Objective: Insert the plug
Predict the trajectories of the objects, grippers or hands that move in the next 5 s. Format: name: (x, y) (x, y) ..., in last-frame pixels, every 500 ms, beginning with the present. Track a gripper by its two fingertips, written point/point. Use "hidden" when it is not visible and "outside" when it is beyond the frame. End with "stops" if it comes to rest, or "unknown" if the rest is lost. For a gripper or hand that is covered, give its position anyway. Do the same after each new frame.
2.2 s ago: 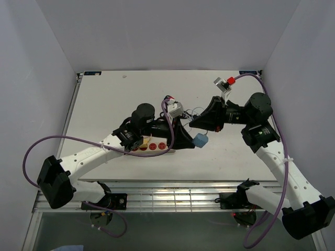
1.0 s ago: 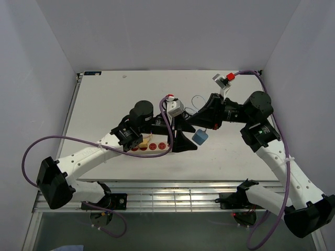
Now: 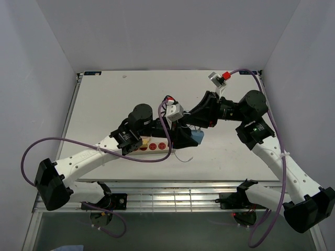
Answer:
blue charger plug: (197, 137) (193, 134) (192, 134) (196, 128) (204, 116) (207, 110) (188, 117) (170, 124) (163, 134) (160, 140) (161, 139)
robot's left gripper: (198, 138)/(199, 144) (193, 136)/(195, 141) (193, 139)/(194, 143) (193, 140)/(195, 146) (191, 129)/(198, 143) (165, 131)/(181, 134) (122, 152)/(135, 141) (120, 160)/(128, 149) (121, 157)/(126, 150) (123, 153)/(127, 147) (123, 153)/(127, 147)
robot's right gripper: (182, 120)/(182, 117) (189, 136)/(191, 121) (189, 139)/(191, 125) (189, 138)/(189, 132) (190, 125)/(192, 121) (214, 101)/(217, 102) (188, 109)/(191, 109) (166, 123)/(169, 119) (157, 140)/(158, 135) stops

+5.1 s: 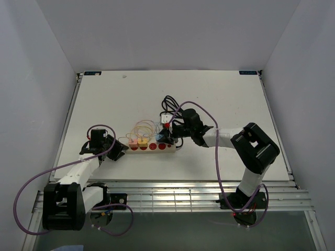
blue charger plug: (161, 139) (162, 138) (163, 140) (163, 141) (163, 142) (164, 143) (166, 143) (165, 142) (163, 142) (162, 142) (161, 142)
robot's right gripper: (158, 140)/(158, 135) (160, 140)/(160, 135) (158, 143)/(158, 137) (159, 143)/(159, 138) (162, 144)/(163, 139) (159, 145)/(160, 140) (166, 147)/(167, 142) (166, 146)/(167, 141) (165, 146)/(166, 141) (163, 145)/(164, 140) (162, 147)/(162, 142)

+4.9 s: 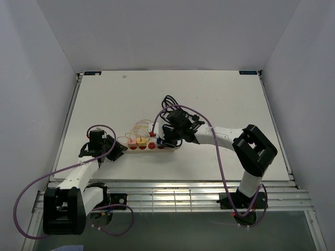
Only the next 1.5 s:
robot's left gripper: (123, 153)/(126, 148) (123, 153)/(127, 148) (121, 154)/(128, 145) (112, 142)/(122, 130)
robot's right gripper: (162, 147)/(162, 142) (162, 147)/(162, 142) (161, 146)/(162, 141) (159, 143)/(163, 127)

